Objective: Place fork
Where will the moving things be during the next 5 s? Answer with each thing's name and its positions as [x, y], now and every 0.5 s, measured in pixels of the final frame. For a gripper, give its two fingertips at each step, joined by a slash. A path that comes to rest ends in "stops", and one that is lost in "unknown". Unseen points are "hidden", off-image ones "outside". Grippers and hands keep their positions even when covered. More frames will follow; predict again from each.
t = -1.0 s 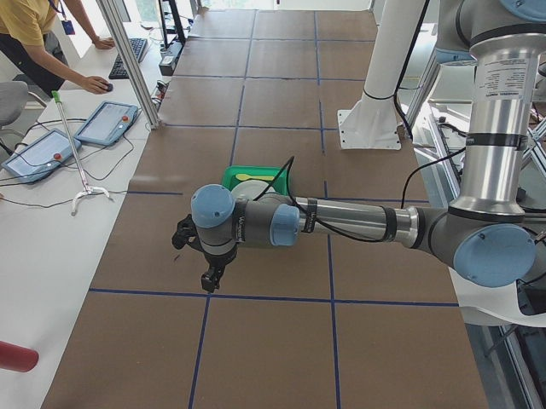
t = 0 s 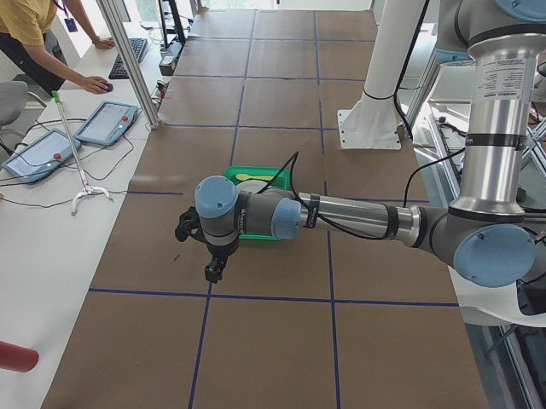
pale green plastic fork: hidden hidden [253, 200] [253, 200] [253, 200] [253, 199] [253, 198] [253, 197] [251, 204] [248, 213] [246, 223]
black robot gripper: [211, 283]/[213, 279] [226, 235]/[228, 232] [237, 212]/[238, 208] [243, 207]/[244, 204] [248, 206]/[249, 201] [249, 203]/[250, 200] [249, 201]/[249, 198] [249, 199]/[249, 196] [247, 207]/[248, 204] [245, 217]/[246, 214] [243, 227]/[244, 223]

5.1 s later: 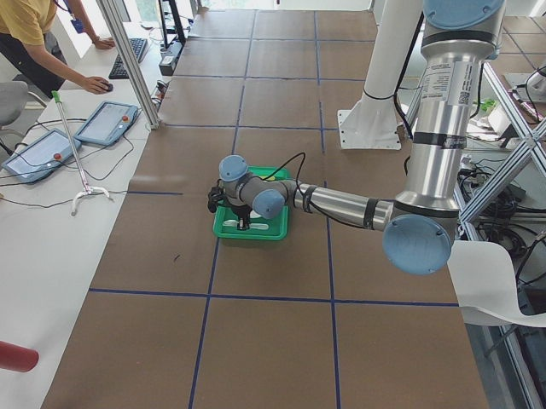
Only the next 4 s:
black robot gripper: [242, 229]/[243, 226] [243, 229]/[244, 226] [244, 229]/[244, 226] [237, 226]/[238, 223] [231, 227]/[232, 223] [221, 253]/[223, 250] [212, 280]/[214, 277] [204, 306]/[206, 302] [214, 313]/[216, 309]

